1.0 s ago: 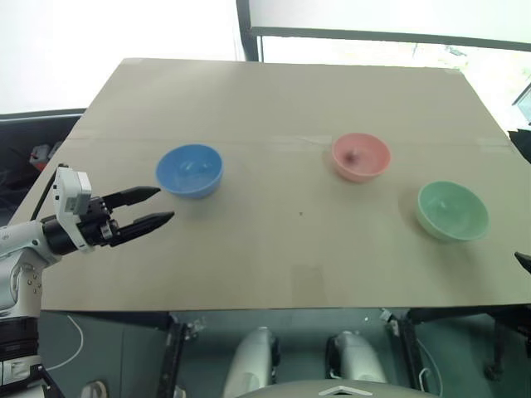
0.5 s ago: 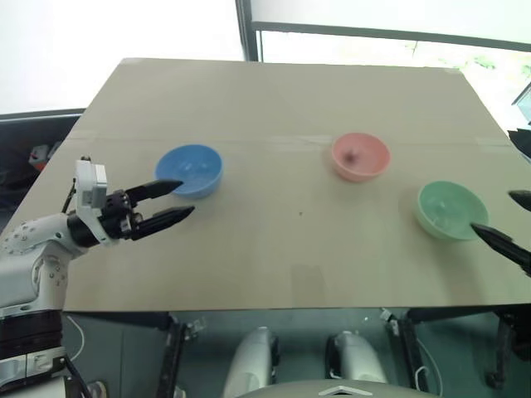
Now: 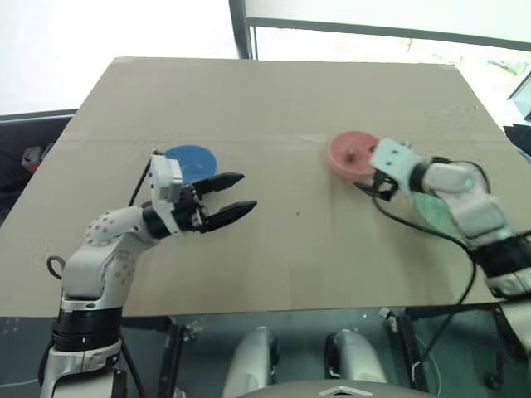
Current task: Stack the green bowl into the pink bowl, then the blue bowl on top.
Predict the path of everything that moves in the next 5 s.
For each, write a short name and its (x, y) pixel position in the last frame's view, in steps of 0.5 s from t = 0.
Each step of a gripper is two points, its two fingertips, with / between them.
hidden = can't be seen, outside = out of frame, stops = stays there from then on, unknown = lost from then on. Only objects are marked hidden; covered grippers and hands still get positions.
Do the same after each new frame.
pink bowl: (361, 157) (356, 148) (331, 178) (322, 202) stops
green bowl: (452, 211) (452, 211) (452, 211) (452, 211) (452, 211) (453, 209) (446, 197) (401, 197) (356, 197) (329, 197) (329, 197)
blue bowl: (189, 171) (189, 171) (189, 171) (189, 171) (189, 171) (189, 171) (189, 171) (189, 171) (189, 171) (197, 168) (248, 156)
left gripper: (245, 176)/(257, 201) (241, 170)/(261, 194) (240, 169)/(260, 191) (253, 173)/(271, 196) (272, 186)/(286, 214) (280, 198)/(287, 233) (273, 190)/(283, 221) (246, 183)/(261, 209) (220, 176)/(238, 197) (217, 176)/(230, 187) (262, 172)/(273, 181)
right gripper: (373, 162)/(353, 182) (352, 163)/(341, 172) (329, 189)/(320, 208) (347, 196)/(335, 227) (413, 187)/(388, 211) (433, 209)/(410, 224) (421, 201)/(407, 211) (383, 188)/(367, 209) (345, 174)/(327, 206) (325, 164)/(307, 203) (359, 170)/(336, 205)

